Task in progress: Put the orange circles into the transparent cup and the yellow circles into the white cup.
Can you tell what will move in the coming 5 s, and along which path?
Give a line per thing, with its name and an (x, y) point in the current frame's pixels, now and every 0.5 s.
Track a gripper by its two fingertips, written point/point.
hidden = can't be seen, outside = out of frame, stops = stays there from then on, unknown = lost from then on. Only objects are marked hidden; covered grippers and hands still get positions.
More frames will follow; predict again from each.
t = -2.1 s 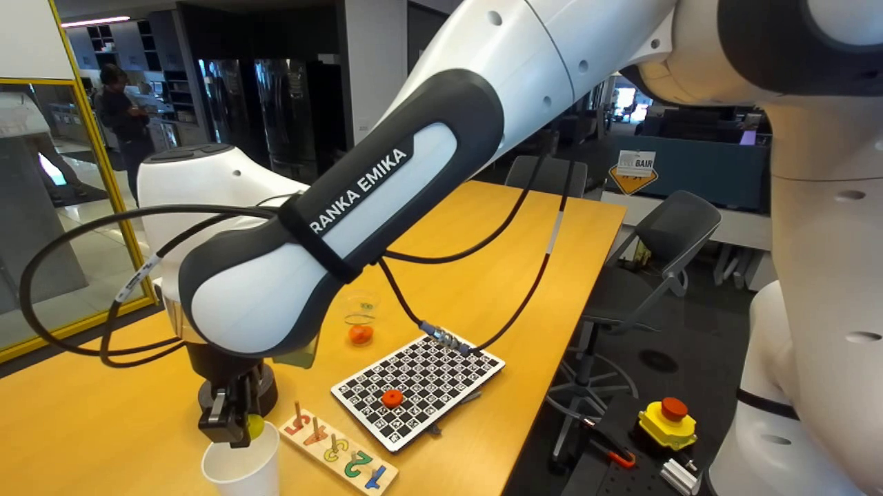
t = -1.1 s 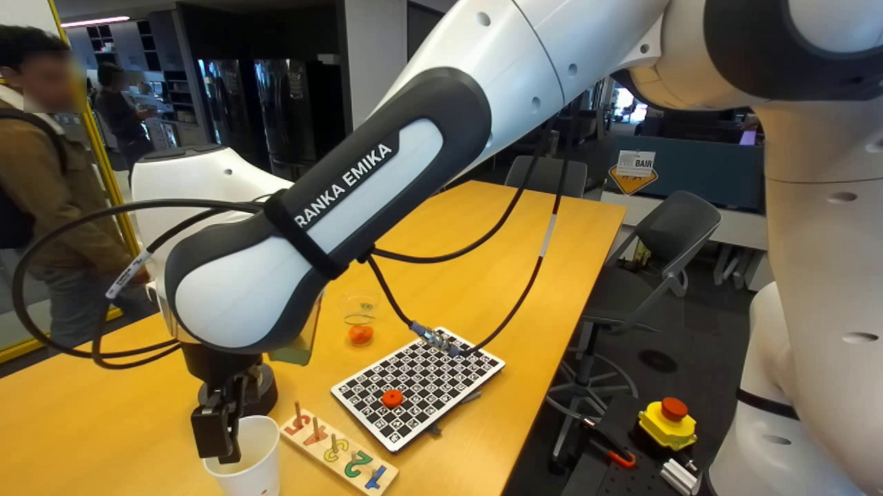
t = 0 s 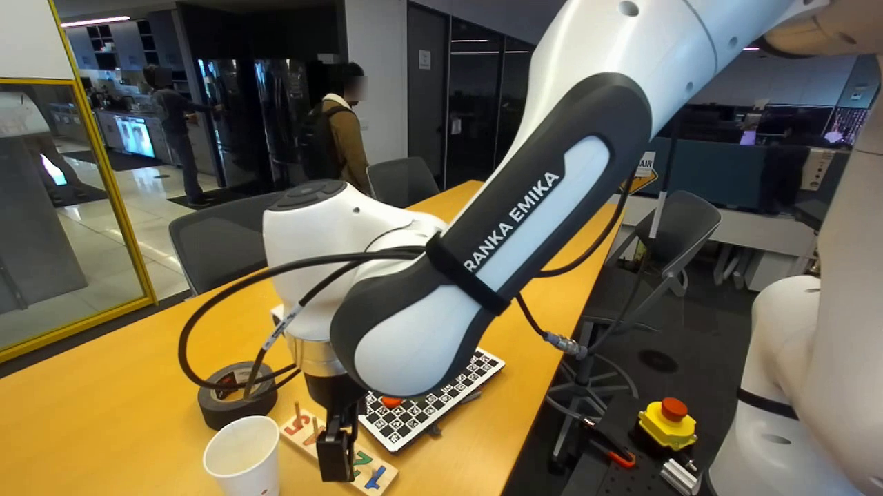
gripper: (359, 414)/(346, 475) (371, 443)/outside (383, 461)/outside (388, 479)/outside (377, 474)/outside (380, 469)/outside (389, 478)/outside (386, 494)/outside outside outside outside

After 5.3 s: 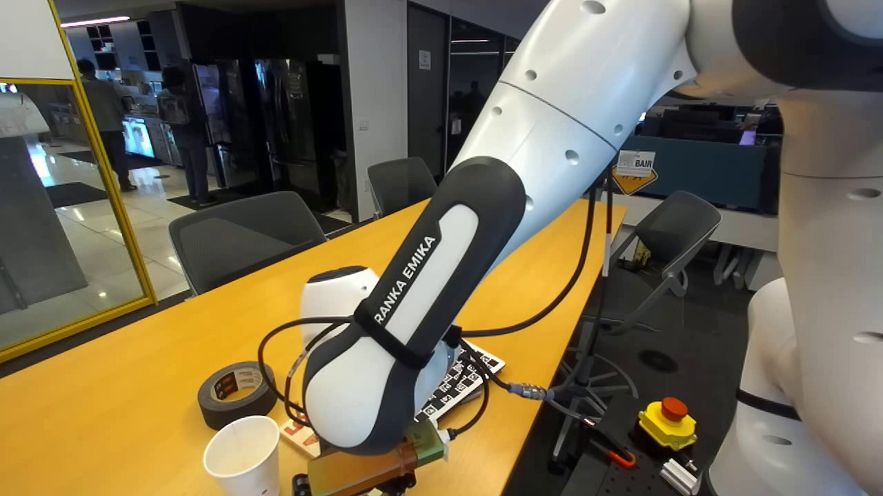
yellow ring: hidden hidden hidden hidden hidden (326, 447) (302, 422) (285, 418) (269, 428) (257, 435) hidden
gripper: outside outside outside outside (372, 489)/outside (339, 437)/(312, 453) (316, 413)/(288, 431) (297, 408)/(272, 429) (279, 419)/(257, 444) (265, 425)/(245, 452) (275, 406)/(242, 453)

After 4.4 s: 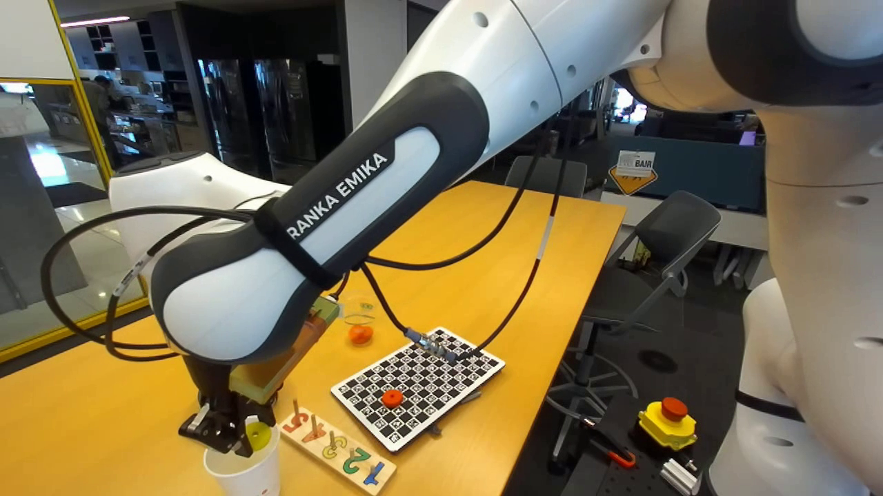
gripper: (267, 424)/(246, 451) (269, 416)/(239, 457) (305, 352)/(273, 402) (359, 327)/(328, 362) (388, 348)/(353, 375) (394, 374)/(356, 399) (406, 388)/(367, 414) (408, 385)/(368, 408) stops

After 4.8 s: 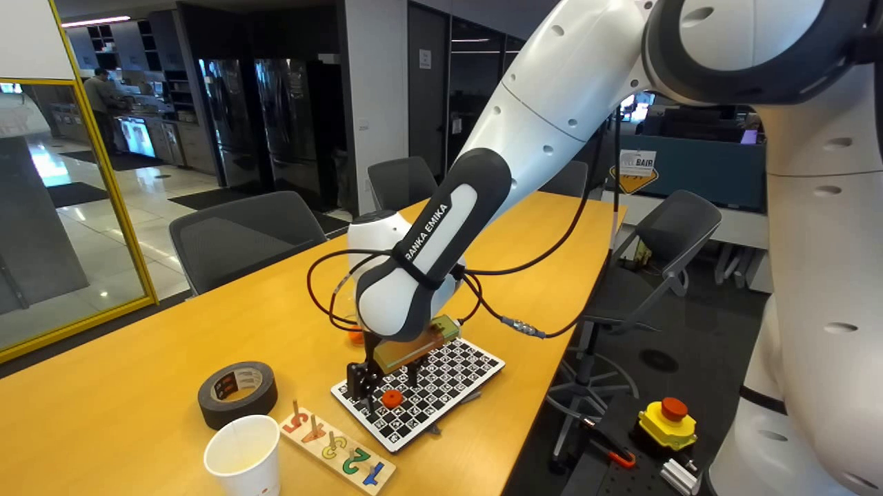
orange ring: (392, 398) (392, 392) (392, 385) (383, 325) (366, 284) (360, 277) (357, 288) (357, 296) (359, 331) stops
gripper: (411, 386)/(372, 409) (404, 394)/(380, 408) (402, 389)/(384, 399) (394, 325)/(377, 331) (377, 281)/(360, 286) (371, 276)/(355, 281) (368, 287)/(352, 292) (367, 295)/(350, 300) (376, 285)/(342, 295) (395, 251)/(362, 262) (435, 231)/(404, 243)

